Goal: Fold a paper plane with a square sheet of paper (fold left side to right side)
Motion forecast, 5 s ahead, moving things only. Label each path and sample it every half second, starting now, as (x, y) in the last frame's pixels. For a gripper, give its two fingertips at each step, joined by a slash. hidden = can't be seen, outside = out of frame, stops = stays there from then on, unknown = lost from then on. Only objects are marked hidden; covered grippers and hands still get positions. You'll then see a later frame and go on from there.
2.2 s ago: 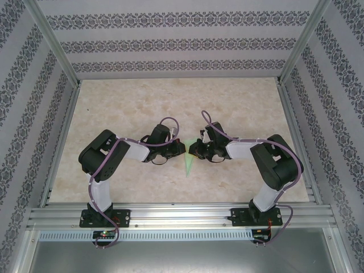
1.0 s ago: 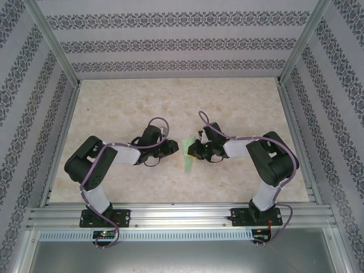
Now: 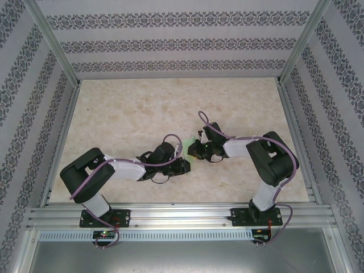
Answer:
green paper: (189, 151) (189, 151) (189, 151) (189, 151) (189, 151) (189, 150) (190, 148) (193, 145) (195, 139) (194, 143) (192, 146)
robot's left gripper: (188, 169)/(191, 169) (190, 162)/(192, 161) (191, 166)/(193, 165) (190, 169)/(193, 168) (191, 170)/(192, 170) (191, 171)/(192, 171) (191, 171)/(192, 171) (191, 171)/(192, 171) (190, 171)/(191, 171) (187, 167)/(189, 167) (195, 160)/(197, 160)
robot's right gripper: (188, 154)/(189, 155) (187, 154)/(189, 155) (187, 154)/(189, 155) (187, 154)/(189, 155) (187, 154)/(189, 155) (188, 154)/(189, 155) (189, 152)/(191, 153) (191, 146)/(193, 147) (198, 130)/(199, 131) (193, 140)/(194, 141) (191, 142)/(193, 143)

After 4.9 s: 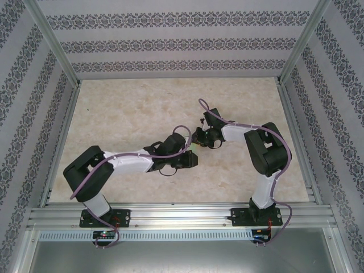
robot's left gripper: (195, 162)/(197, 162) (191, 161)/(193, 160) (190, 162)/(192, 162) (190, 162)/(191, 162) (190, 162)/(191, 162) (189, 162)/(191, 162) (185, 150)/(187, 150) (189, 143)/(190, 142) (189, 147)/(191, 146) stops
robot's right gripper: (191, 142)/(193, 143) (191, 142)/(193, 143) (191, 142)/(193, 143) (193, 140)/(195, 141) (196, 135)/(197, 136) stops

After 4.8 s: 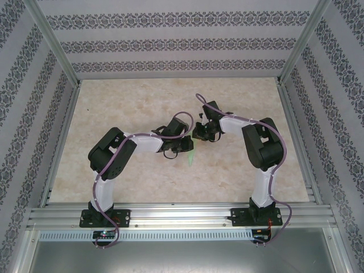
robot's left gripper: (190, 148)/(191, 148) (190, 148)/(191, 148) (190, 148)/(192, 148) (190, 148)/(192, 148) (191, 148)/(192, 148) (191, 150)/(192, 150) (191, 150)/(192, 150) (191, 150)/(192, 150) (190, 150)/(192, 150) (186, 144)/(188, 143) (193, 141)/(194, 140)
robot's right gripper: (193, 137)/(194, 138) (194, 137)/(195, 137) (195, 133)/(196, 134) (198, 127)/(200, 128) (203, 134)/(205, 135) (191, 163)/(192, 163) (191, 157)/(193, 158) (187, 160)/(188, 161) (187, 164)/(189, 164) stops

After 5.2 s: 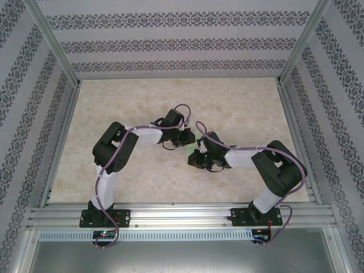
robot's left gripper: (193, 142)/(195, 141) (193, 142)/(194, 142) (193, 142)/(194, 142) (193, 142)/(194, 142) (193, 142)/(194, 142) (193, 142)/(194, 142) (193, 142)/(194, 142) (191, 135)/(196, 134) (152, 146)/(161, 142) (143, 155)/(153, 151) (142, 156)/(153, 151)
robot's right gripper: (188, 164)/(189, 165) (194, 167)/(196, 168) (195, 148)/(196, 149) (191, 151)/(192, 152) (189, 154)/(191, 155) (189, 157)/(190, 158) (187, 164)/(189, 165) (206, 151)/(212, 154) (188, 152)/(200, 152) (188, 155)/(194, 155) (192, 155)/(197, 154)

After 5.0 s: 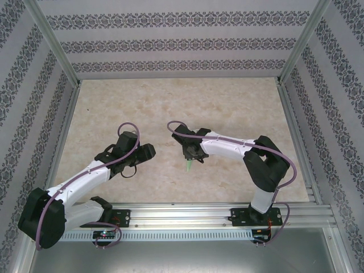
robot's left gripper: (142, 156)/(153, 151) (140, 157)/(151, 152) (139, 155)/(150, 150) (138, 156)/(152, 150) (138, 156)/(152, 150) (137, 156)/(152, 150) (137, 156)/(152, 150) (133, 156)/(150, 149) stops
robot's right gripper: (192, 155)/(197, 154) (194, 152)/(194, 152) (193, 150)/(198, 150) (186, 147)/(195, 147) (196, 150)/(196, 150) (184, 148)/(184, 148) (194, 152)/(201, 152) (190, 159)/(199, 158) (189, 164)/(198, 163) (189, 163)/(194, 162) (189, 165)/(192, 164)

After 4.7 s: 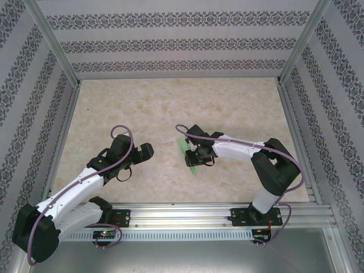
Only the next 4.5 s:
green paper: (189, 153) (188, 151) (189, 136) (192, 120) (192, 122) (193, 124) stops
robot's left gripper: (132, 157)/(150, 150) (132, 157)/(150, 150) (130, 156)/(147, 149) (128, 156)/(146, 149) (128, 157)/(146, 150) (128, 158)/(146, 151) (128, 158)/(145, 151) (124, 155)/(143, 148) (97, 137)/(119, 129) (85, 143)/(106, 136)
robot's right gripper: (189, 164)/(193, 163) (190, 165)/(192, 164) (190, 142)/(190, 142) (191, 131)/(191, 131) (191, 135)/(192, 135) (191, 135)/(193, 135) (190, 136)/(195, 135) (196, 124)/(206, 123) (238, 122)/(259, 127) (245, 123)/(265, 128)

